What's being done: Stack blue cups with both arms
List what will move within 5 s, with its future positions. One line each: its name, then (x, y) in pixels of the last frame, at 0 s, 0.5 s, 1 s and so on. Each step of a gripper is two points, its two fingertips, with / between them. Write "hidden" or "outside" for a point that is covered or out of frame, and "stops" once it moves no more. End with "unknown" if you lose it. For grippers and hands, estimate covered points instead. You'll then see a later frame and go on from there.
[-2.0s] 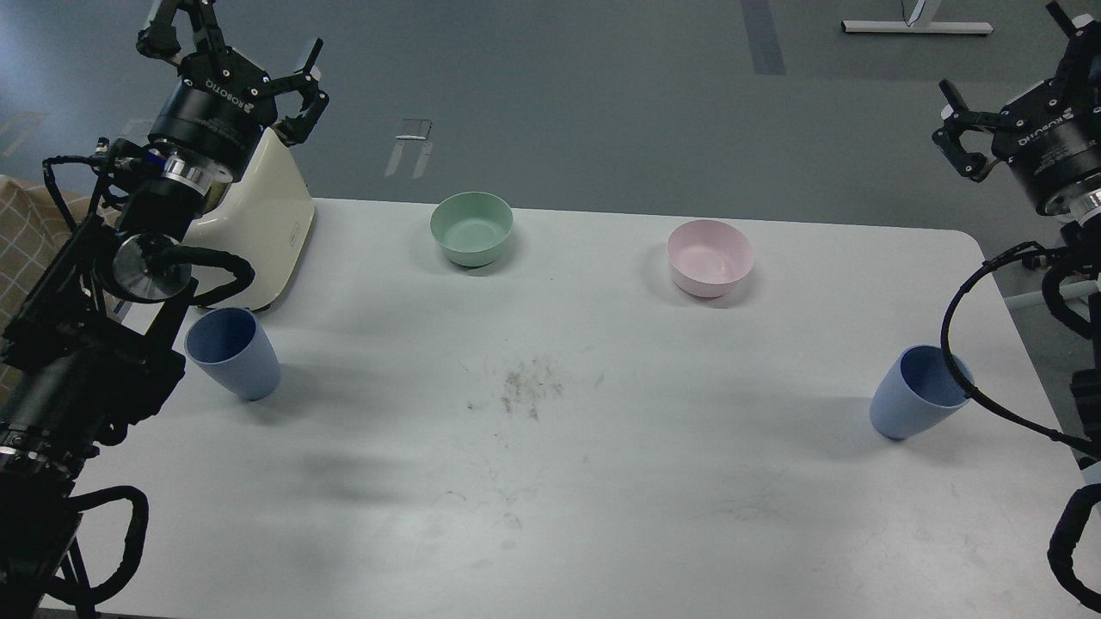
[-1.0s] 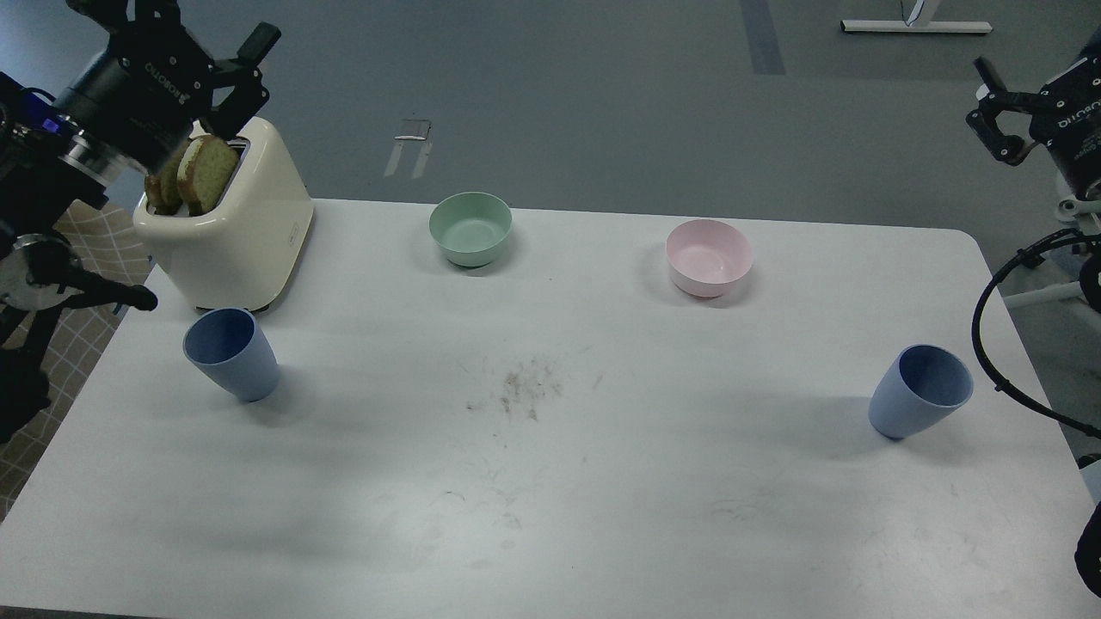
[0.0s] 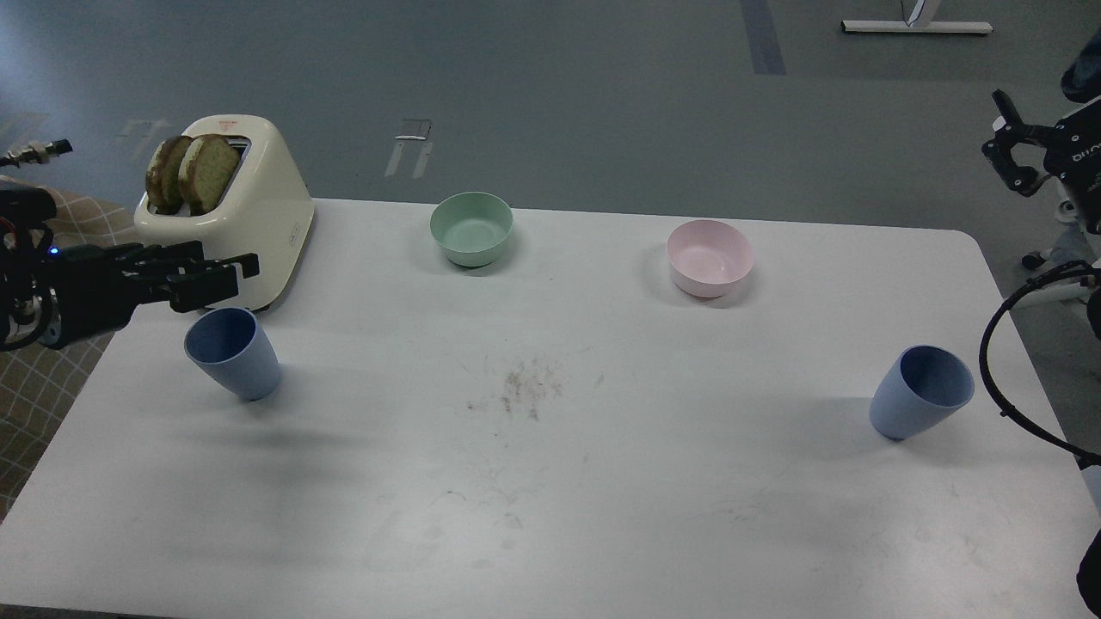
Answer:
blue cup: (232, 354) (233, 354) (244, 346) (292, 293) (401, 316) (510, 338) (561, 339) stops
robot's left gripper: (251, 276)/(199, 264) (213, 329)/(175, 323) (209, 334)/(209, 334) (268, 240)/(268, 240) (533, 292)/(533, 292) (552, 316)/(552, 316) (566, 318)/(542, 288) (597, 193)/(547, 185) outside outside outside
robot's right gripper: outside/(1010, 83) outside/(1015, 90) outside/(1014, 92) outside/(1025, 115) outside/(1084, 143) outside/(1082, 175) outside/(1079, 177) outside outside (1073, 81)/outside (909, 291)/(984, 292)

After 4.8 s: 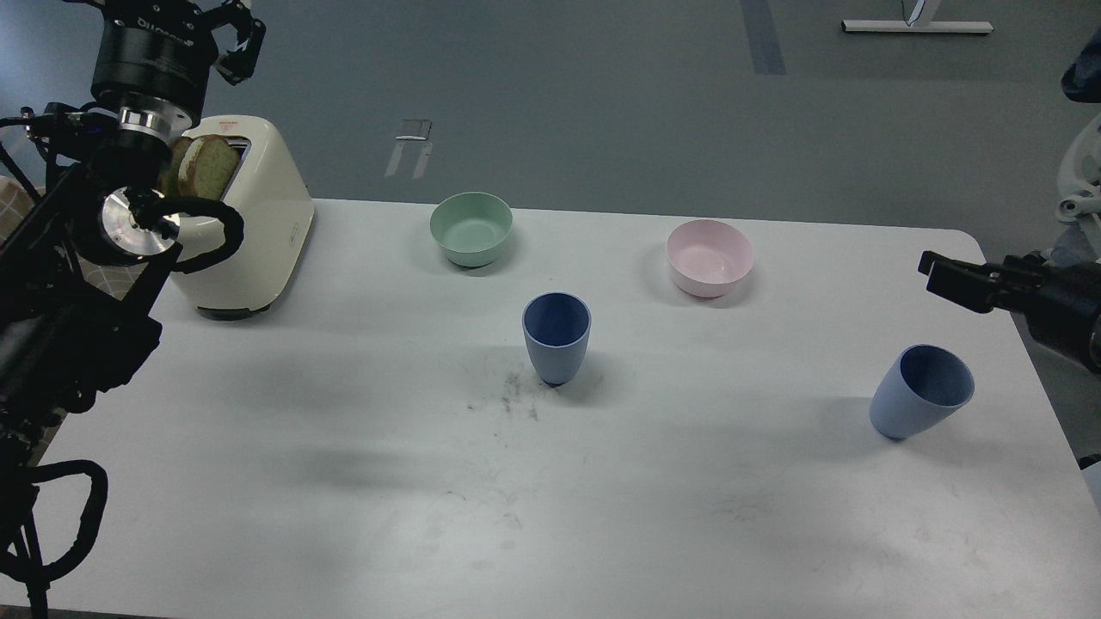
blue cup: (920, 390) (920, 390) (917, 390) (949, 310) (889, 185) (652, 159) (599, 235) (567, 274) (560, 298) stops
robot's left gripper: outside outside outside/(264, 11) outside/(267, 10) outside/(261, 2) outside/(263, 1) outside/(262, 0) outside outside outside outside
robot's right gripper: (917, 265)/(992, 270) (935, 338)/(1008, 339) (966, 371)/(977, 372) (951, 364)/(951, 364) (1021, 112)/(1021, 112) (652, 153)/(652, 153) (594, 220)/(594, 220) (598, 244)/(598, 244) (585, 260)/(593, 257) (560, 241)/(628, 223) outside

